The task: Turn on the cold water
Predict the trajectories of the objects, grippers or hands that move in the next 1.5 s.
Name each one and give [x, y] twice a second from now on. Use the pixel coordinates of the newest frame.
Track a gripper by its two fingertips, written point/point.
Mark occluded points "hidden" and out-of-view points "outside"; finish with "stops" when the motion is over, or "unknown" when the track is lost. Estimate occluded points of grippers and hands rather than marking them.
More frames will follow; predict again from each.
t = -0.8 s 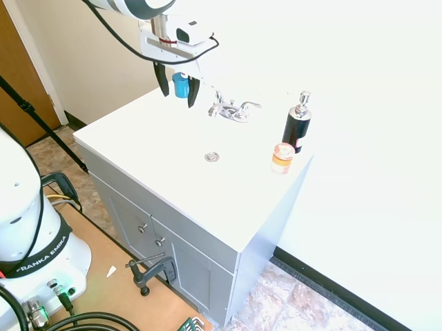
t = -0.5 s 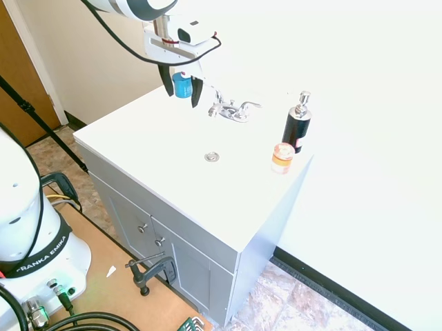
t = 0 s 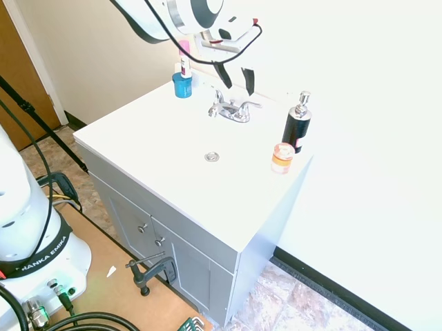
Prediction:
robot gripper: [229, 88]/[250, 95] [245, 93]/[266, 97] [257, 102]/[277, 105] [253, 107]/[274, 109]

